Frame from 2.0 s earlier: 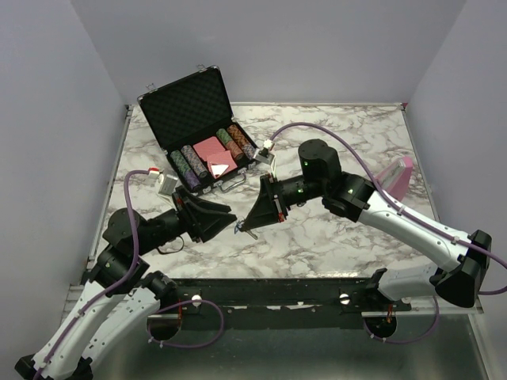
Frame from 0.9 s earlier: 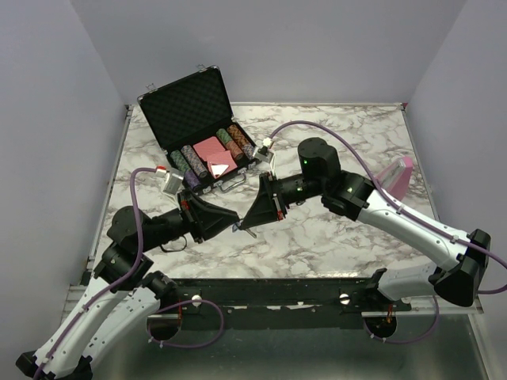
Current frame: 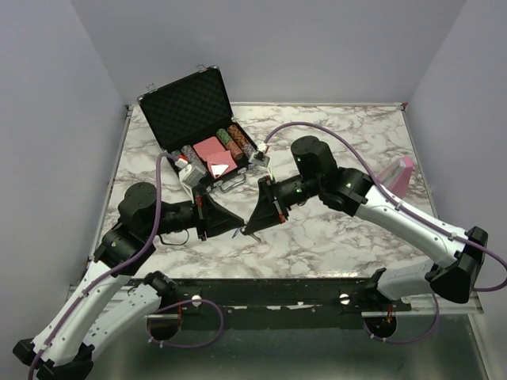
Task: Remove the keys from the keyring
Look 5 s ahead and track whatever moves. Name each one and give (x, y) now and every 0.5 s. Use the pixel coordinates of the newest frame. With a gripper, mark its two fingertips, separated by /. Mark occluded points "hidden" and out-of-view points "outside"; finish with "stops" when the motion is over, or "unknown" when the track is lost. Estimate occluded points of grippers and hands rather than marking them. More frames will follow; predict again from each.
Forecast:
silver key: (253, 235) (257, 241) (261, 245) (261, 245) (256, 241) (248, 231) (244, 230) (243, 229) (243, 229) (246, 232) (250, 237)
blue key tag: (236, 233) (245, 241) (246, 247) (244, 245) (243, 237) (236, 224) (233, 225) (231, 223) (234, 224) (236, 228) (238, 233)
robot's left gripper: (245, 221)/(245, 221) (249, 229)/(249, 229) (251, 233)/(251, 233) (247, 221)/(252, 230) (216, 205)/(224, 211) (217, 203)/(223, 207) (225, 206)/(228, 210) (230, 210)/(233, 213) (234, 213)/(234, 213) (236, 212)/(236, 212) (242, 222)/(242, 222)
robot's right gripper: (245, 231)/(245, 231) (250, 236)/(250, 236) (252, 240)/(252, 240) (252, 240)/(252, 240) (248, 234)/(248, 234) (241, 224)/(241, 224) (238, 224)/(238, 224) (237, 222)/(237, 222) (237, 222)/(237, 222) (238, 221)/(238, 221) (243, 229)/(243, 229)

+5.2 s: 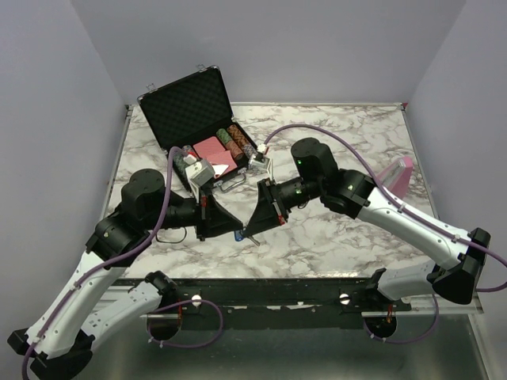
silver key: (252, 239) (256, 245) (259, 250) (254, 244) (250, 242) (245, 236) (242, 234) (253, 233) (242, 235) (237, 234) (237, 235)
blue key tag: (238, 235) (241, 241) (242, 246) (235, 238) (238, 234) (235, 230) (235, 227) (247, 226) (234, 229) (230, 228) (228, 229)
robot's left gripper: (244, 225)/(244, 225) (249, 233)/(249, 233) (251, 237)/(251, 237) (247, 219)/(249, 228) (229, 198)/(240, 209) (209, 214)/(220, 216) (209, 210)/(219, 211) (213, 209)/(225, 208) (226, 211)/(232, 213) (234, 214)/(237, 215) (234, 215)/(236, 216)
robot's right gripper: (245, 233)/(245, 233) (249, 241)/(249, 241) (251, 246)/(251, 246) (246, 240)/(246, 240) (244, 238)/(244, 238) (237, 229)/(237, 229) (238, 229)/(238, 229) (251, 228)/(251, 228) (237, 229)/(237, 229) stops

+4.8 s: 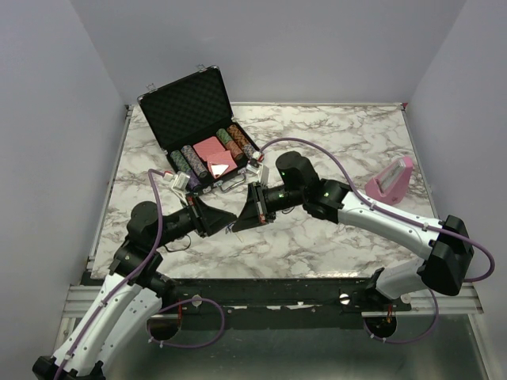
silver key: (237, 234) (236, 235) (235, 235) (234, 234) (234, 234) (234, 234) (234, 235) (239, 239) (244, 244) (245, 243) (242, 239)
blue key tag: (229, 229) (227, 230) (226, 230) (227, 228) (225, 229) (224, 229) (225, 229) (227, 236) (231, 241) (231, 241) (229, 235)
robot's left gripper: (234, 214)/(236, 215) (230, 215)/(237, 217) (227, 212)/(234, 217) (228, 213)/(231, 215) (227, 215)/(232, 218) (229, 217)/(229, 217) (230, 218)/(230, 218) (234, 224)/(234, 224) (234, 233)/(234, 233) (233, 228)/(237, 233) (220, 212)/(231, 220)
robot's right gripper: (233, 229)/(233, 229) (232, 230)/(232, 230) (231, 229)/(231, 229) (231, 229)/(231, 229) (230, 228)/(230, 228) (230, 228)/(230, 228) (231, 230)/(231, 230) (235, 233)/(235, 233) (238, 238)/(238, 238) (239, 238)/(239, 238) (236, 234)/(236, 234)

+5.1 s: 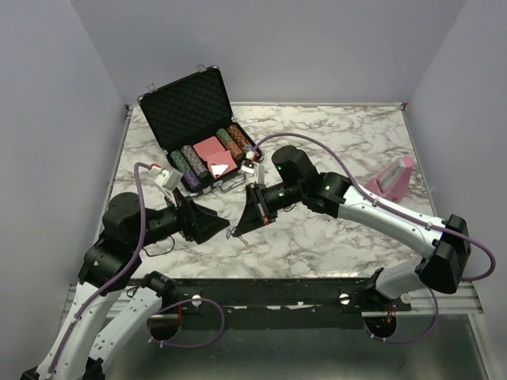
silver key: (242, 238) (235, 232) (232, 229) (231, 226) (231, 226) (231, 225) (237, 231) (242, 236) (245, 237) (245, 220) (259, 208)
blue key tag: (229, 234) (223, 229) (222, 226) (221, 223) (223, 225) (223, 224) (226, 229) (228, 236) (229, 247) (228, 256) (223, 250)
robot's left gripper: (218, 212)/(229, 220) (221, 211)/(229, 215) (220, 212)/(227, 216) (220, 214)/(226, 217) (221, 214)/(224, 215) (221, 213)/(221, 213) (228, 219)/(228, 219) (231, 227)/(231, 227) (233, 240)/(233, 240) (233, 250)/(233, 250) (227, 239)/(227, 239)
robot's right gripper: (235, 233)/(235, 233) (229, 225)/(229, 225) (227, 222)/(227, 222) (225, 218)/(225, 218) (225, 218)/(225, 218) (225, 218)/(225, 218) (230, 225)/(230, 225) (235, 231)/(235, 231) (238, 233)/(238, 233) (235, 217)/(235, 217) (267, 202)/(267, 202)

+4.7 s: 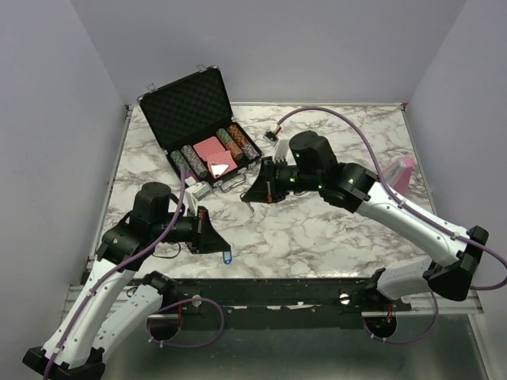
silver key: (248, 203) (269, 211) (272, 213) (265, 212) stops
blue key tag: (227, 256) (219, 246) (213, 241) (211, 241) (210, 239) (203, 233) (197, 230) hidden hidden hidden hidden
robot's left gripper: (231, 246)/(231, 246) (223, 234)/(223, 234) (213, 232)/(213, 232) (212, 233)/(212, 233) (210, 231)/(210, 231) (209, 222)/(211, 222) (201, 201)/(225, 203) (188, 215)/(212, 218) (183, 212)/(207, 217) stops
robot's right gripper: (245, 196)/(245, 196) (274, 211)/(274, 211) (275, 203)/(280, 203) (268, 205)/(290, 206) (287, 218)/(307, 220) (292, 216)/(311, 218) (290, 217)/(312, 219) (289, 216)/(310, 217) (291, 216)/(311, 216) (301, 210)/(322, 212) (300, 210)/(322, 212)

